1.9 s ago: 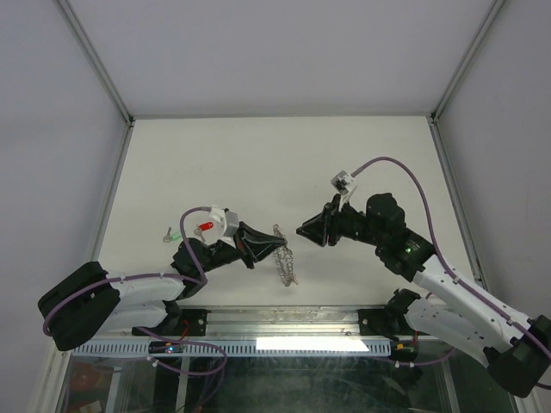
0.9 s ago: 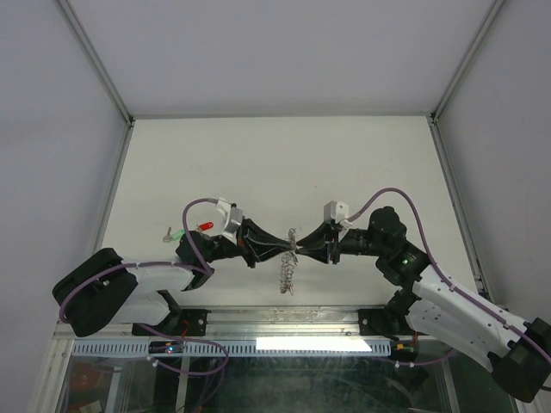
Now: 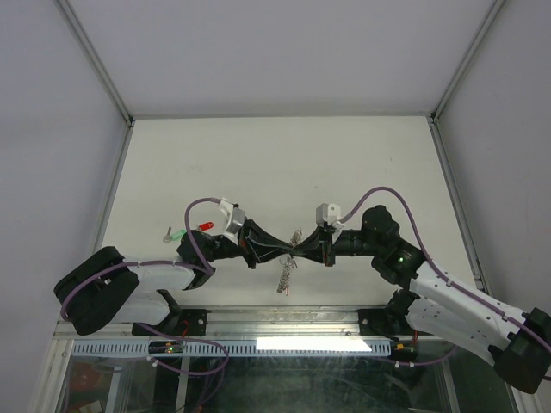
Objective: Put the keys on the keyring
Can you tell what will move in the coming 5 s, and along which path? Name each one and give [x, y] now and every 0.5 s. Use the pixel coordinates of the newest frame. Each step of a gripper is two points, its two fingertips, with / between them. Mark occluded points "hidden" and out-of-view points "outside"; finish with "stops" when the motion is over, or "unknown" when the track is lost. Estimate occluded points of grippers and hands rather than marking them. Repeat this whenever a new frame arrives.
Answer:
large metal keyring with many small rings: [289, 261] [296, 263] [303, 266] [302, 268] [299, 269] [301, 271] [301, 268] [296, 264] [288, 260] [288, 253] [289, 255]
robot's left gripper: [293, 246]/[293, 247] [294, 233]/[294, 241] [290, 238]/[291, 246] [295, 243]/[296, 254] [301, 247]/[301, 257] [303, 252]/[303, 257] [305, 251]/[305, 252] [294, 253]/[294, 254] [286, 244]/[286, 245] [285, 238]/[285, 239] [286, 238]/[286, 239]
robot's right gripper: [290, 252]/[290, 252] [298, 244]/[298, 244] [309, 250]/[309, 250] [311, 254]/[311, 254] [306, 255]/[306, 255] [306, 255]/[306, 255] [307, 255]/[308, 253] [310, 225]/[316, 219] [301, 238]/[307, 237] [296, 234]/[299, 235] [294, 235]/[297, 235]

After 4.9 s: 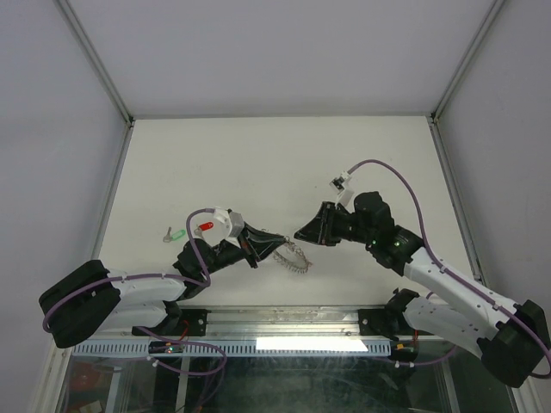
large metal keyring with many small rings: [288, 255] [289, 259] [284, 256] [286, 258] [288, 259] [286, 255] [286, 255] [287, 254] [288, 255] [288, 263] [288, 268]
robot's left gripper: [286, 238]/[286, 239] [286, 239]/[286, 240] [286, 239]/[287, 240] [287, 241]/[287, 241] [287, 241]/[287, 241] [286, 239]/[286, 239] [287, 239]/[287, 240] [288, 239]/[288, 240] [288, 240]/[288, 241] [292, 246]/[292, 246] [294, 249]/[294, 250]
robot's right gripper: [295, 235]/[297, 235] [291, 239]/[294, 239] [288, 244]/[291, 244] [288, 248]/[291, 247] [298, 243]/[305, 242] [301, 251]/[309, 244] [291, 259]/[298, 248] [289, 250]/[291, 248] [291, 251]/[291, 251] [290, 254]/[290, 254] [289, 260]/[289, 260]

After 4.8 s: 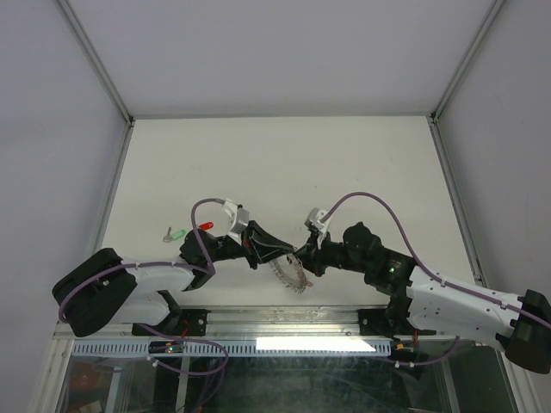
large metal keyring with many small rings: [288, 268] [287, 269] [293, 264] [294, 266] [292, 268] [287, 272] [294, 268] [301, 267] [311, 269] [307, 260] [305, 264]
robot's left gripper: [294, 248]/[294, 249] [294, 249]/[294, 250] [294, 249]/[294, 249] [295, 251]/[295, 251] [297, 253]/[297, 254] [297, 255]/[297, 256] [299, 253]/[298, 257] [292, 232]/[293, 241] [287, 237]/[289, 246] [285, 235]/[287, 244] [288, 237]/[290, 247]
robot's right gripper: [289, 258]/[289, 258] [289, 262]/[289, 262] [300, 259]/[303, 253] [300, 258]/[303, 251] [297, 261]/[298, 256] [295, 262]/[295, 260] [297, 259]/[297, 259] [302, 255]/[302, 255] [317, 256]/[317, 256] [318, 247]/[318, 247] [308, 253]/[308, 253]

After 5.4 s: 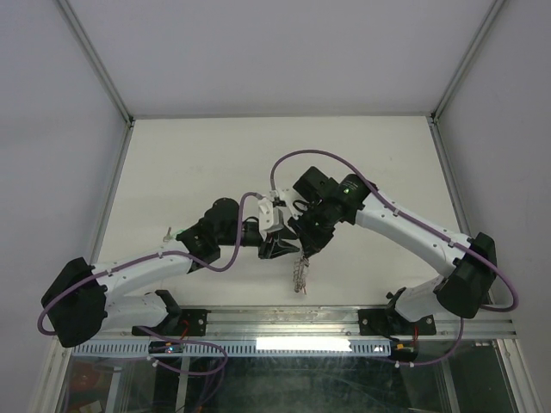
robot's left gripper: [299, 239]/[300, 249] [299, 243]/[300, 253] [302, 247]/[302, 254] [304, 252]/[304, 253] [299, 252]/[299, 253] [291, 251]/[291, 252] stops
robot's right gripper: [307, 254]/[307, 254] [306, 256]/[306, 256] [305, 255]/[305, 255] [308, 256]/[308, 256] [307, 246]/[310, 243] [312, 241]/[317, 237] [304, 246]/[311, 243] [299, 246]/[305, 245] [297, 244]/[301, 243] [297, 248]/[301, 247] [298, 251]/[301, 250]

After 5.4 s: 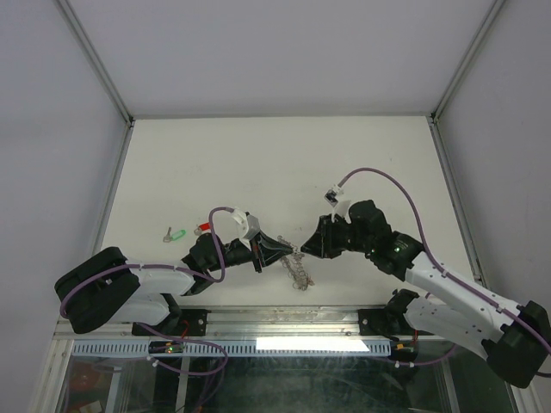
robot's left gripper: [292, 249]/[293, 250] [292, 249]/[293, 250] [293, 250]/[293, 251] [293, 250]/[293, 251] [293, 252]/[293, 253] [294, 257]/[294, 258] [295, 259]/[295, 260] [295, 260]/[296, 261] [295, 260]/[296, 261] [297, 249]/[298, 259] [296, 250]/[297, 258]
robot's right gripper: [301, 248]/[304, 247] [300, 244]/[302, 243] [298, 250]/[299, 250] [295, 255]/[297, 254] [304, 252]/[309, 247] [304, 265]/[305, 255] [300, 262]/[300, 254] [298, 262]/[298, 259] [297, 261]/[297, 261] [301, 253]/[301, 253] [306, 257]/[306, 257]

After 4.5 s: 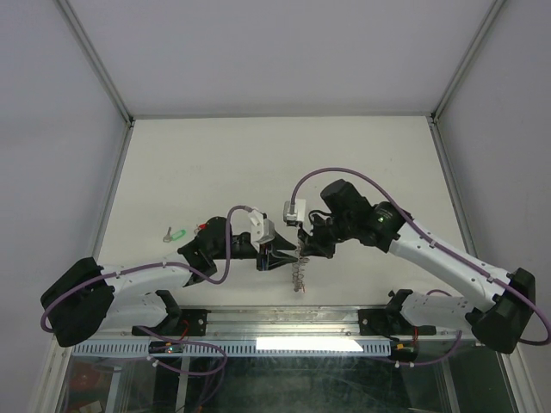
large metal keyring with many small rings: [299, 263] [299, 267] [297, 267] [298, 269] [298, 269] [298, 271] [296, 272] [291, 272] [287, 270] stops
robot's left gripper: [297, 249]/[298, 259] [296, 250]/[297, 257] [297, 249]/[298, 256] [294, 251]/[295, 256] [297, 254]/[298, 257] [299, 258]/[299, 259] [293, 260]/[293, 261] [284, 261]/[284, 262] stops
robot's right gripper: [301, 253]/[301, 253] [306, 257]/[306, 257] [306, 255]/[306, 255] [302, 257]/[302, 257] [299, 256]/[299, 256] [301, 259]/[301, 259] [301, 251]/[303, 243] [296, 251]/[297, 246] [296, 259]/[297, 255] [295, 263]/[296, 255] [290, 269]/[290, 261]

